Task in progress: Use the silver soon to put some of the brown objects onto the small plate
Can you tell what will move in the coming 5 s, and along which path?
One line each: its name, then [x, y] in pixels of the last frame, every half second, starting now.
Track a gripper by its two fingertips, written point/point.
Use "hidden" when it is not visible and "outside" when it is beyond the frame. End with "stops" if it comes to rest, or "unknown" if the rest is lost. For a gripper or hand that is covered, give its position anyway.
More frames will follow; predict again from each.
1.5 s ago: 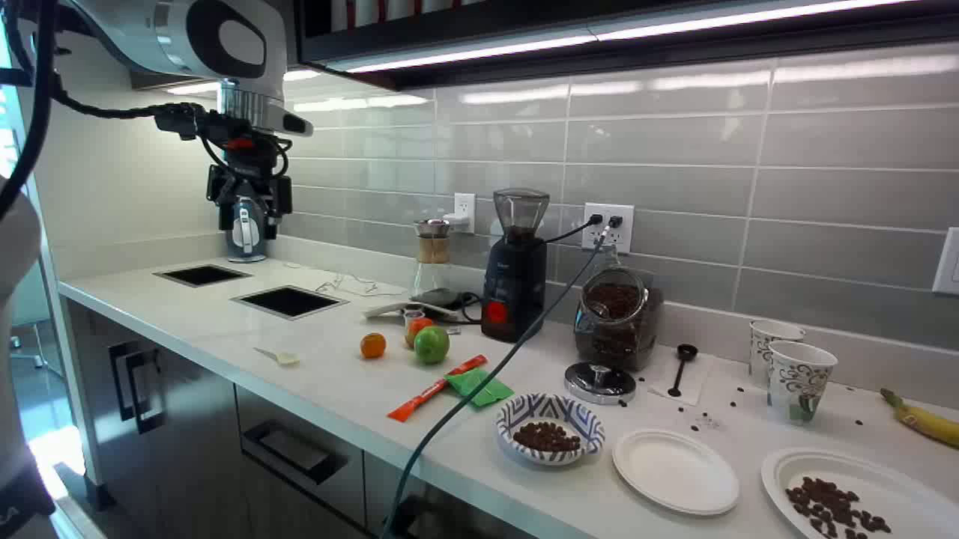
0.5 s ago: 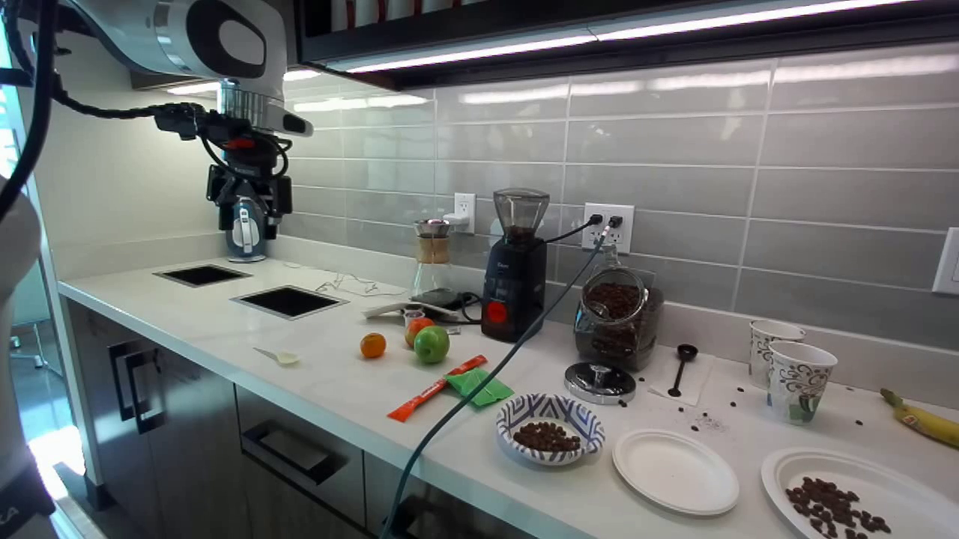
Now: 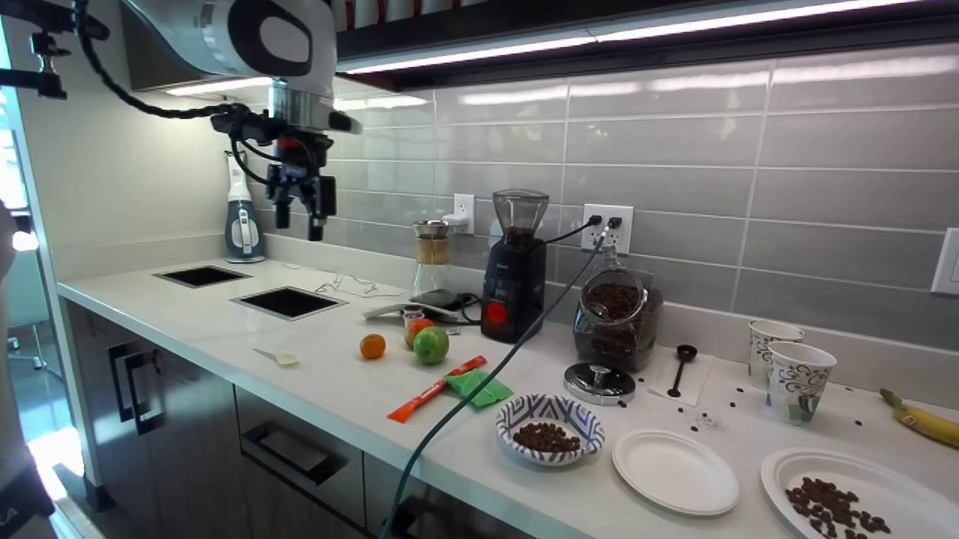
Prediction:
gripper: [317, 239]/[286, 227] [443, 238]/[415, 221] [536, 248]/[496, 239] [539, 248]/[499, 240] [539, 248]/[499, 240] [549, 245]/[508, 238] [629, 258]/[580, 253] [659, 262]/[604, 260] [686, 286]/[628, 282] [681, 288]/[625, 284] [688, 329]/[634, 321]

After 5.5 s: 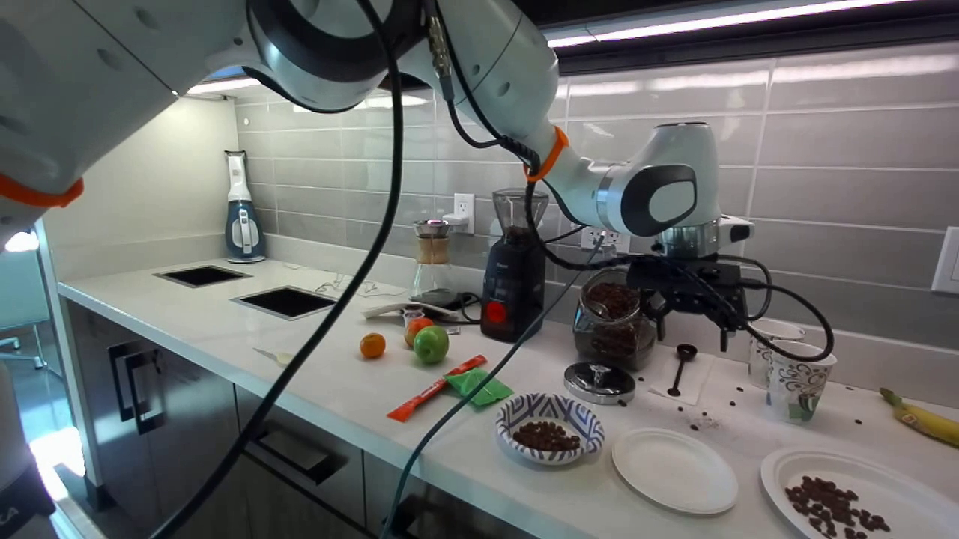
gripper: [723, 348]/[664, 340] [716, 359]/[661, 347] [716, 358]/[660, 346] [718, 359]/[662, 351] [710, 363]/[657, 353] [706, 368]/[656, 357] [694, 371]/[663, 364] [703, 376]/[657, 366] [688, 380]/[669, 376] [681, 381]/[671, 379] [680, 378]/[675, 377]

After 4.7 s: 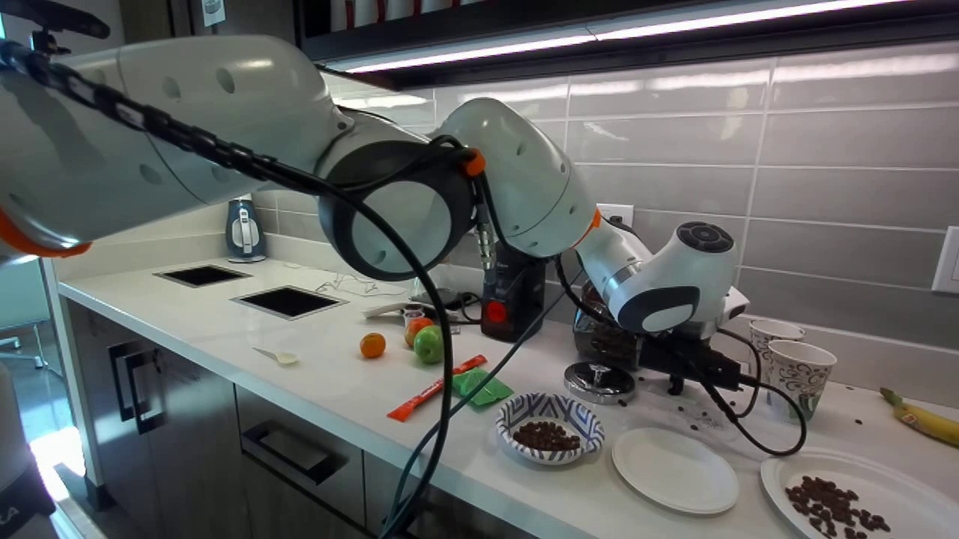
black coffee scoop: [682, 370] [694, 361] [705, 353] [706, 349] [684, 354] [663, 346] [641, 310] [630, 289] [627, 291] [625, 294] [623, 298]
gripper: [678, 381]/[673, 379] [685, 373]/[680, 372] [701, 359]/[696, 358] [712, 357]/[706, 356] [690, 363]/[685, 362] [674, 350]/[668, 349] [656, 314]/[650, 313] [646, 287]/[640, 286] [626, 287]/[621, 286] [634, 297]/[629, 297] [640, 301]/[636, 301]

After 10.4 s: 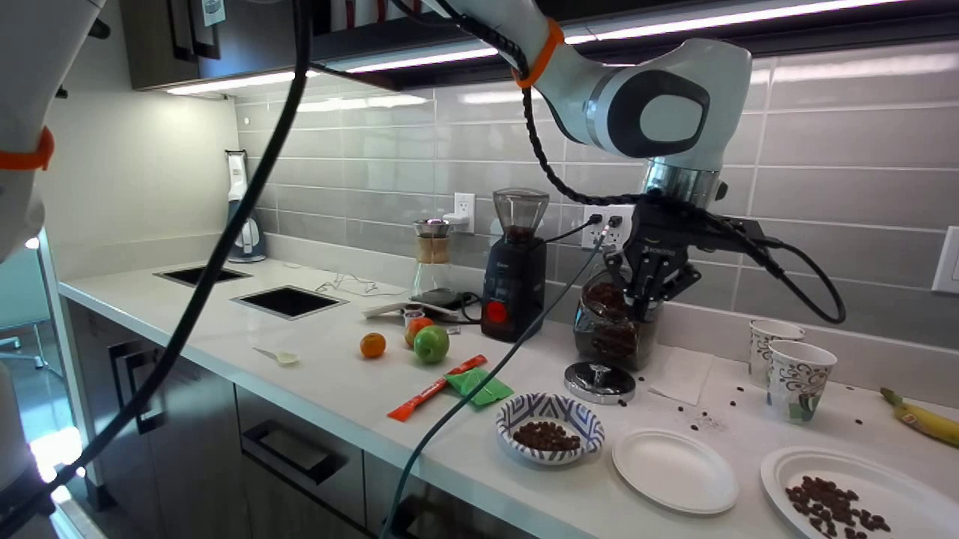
black coffee scoop: [628, 313] [628, 313] [632, 337] [631, 380] [639, 404] [652, 420] [674, 453] [685, 459] [695, 465] [692, 458] [689, 452]
scoopful of brown coffee beans: [616, 304] [616, 304] [622, 325] [624, 367] [637, 390] [656, 407] [686, 437] [694, 451] [704, 461] [698, 456] [694, 452]
gripper: [638, 322]/[632, 321] [637, 320]/[632, 319] [638, 346]/[632, 345] [638, 395]/[631, 394] [631, 397]/[624, 396] [654, 422]/[646, 420] [674, 457]/[665, 456] [678, 462]/[670, 461] [693, 464]/[684, 464] [684, 446]/[677, 449] [682, 443]/[674, 445]

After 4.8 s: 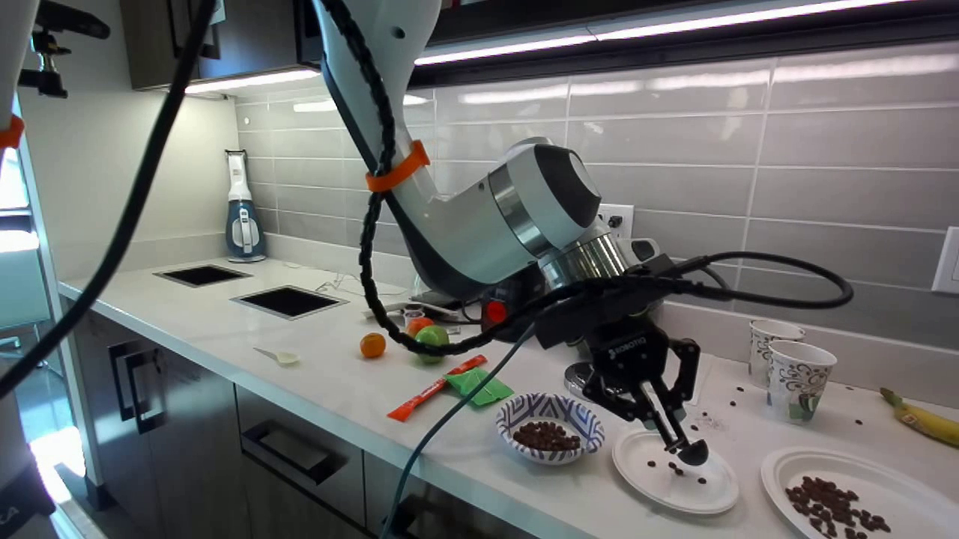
black coffee scoop: [689, 452] [697, 450] [713, 444] [714, 428] [714, 411] [715, 394] [716, 384] [720, 386] [741, 400] [736, 398] [715, 392]
scoopful of brown coffee beans: [694, 452] [692, 457] [688, 467] [685, 469] stops
gripper: [682, 443]/[674, 445] [687, 438]/[679, 441] [709, 429]/[702, 433] [702, 399]/[697, 405] [700, 378]/[697, 385] [701, 360]/[698, 367] [697, 349]/[695, 355] [701, 349]/[699, 355] [725, 366]/[720, 372] [726, 379]/[718, 384] [695, 390]/[688, 391]

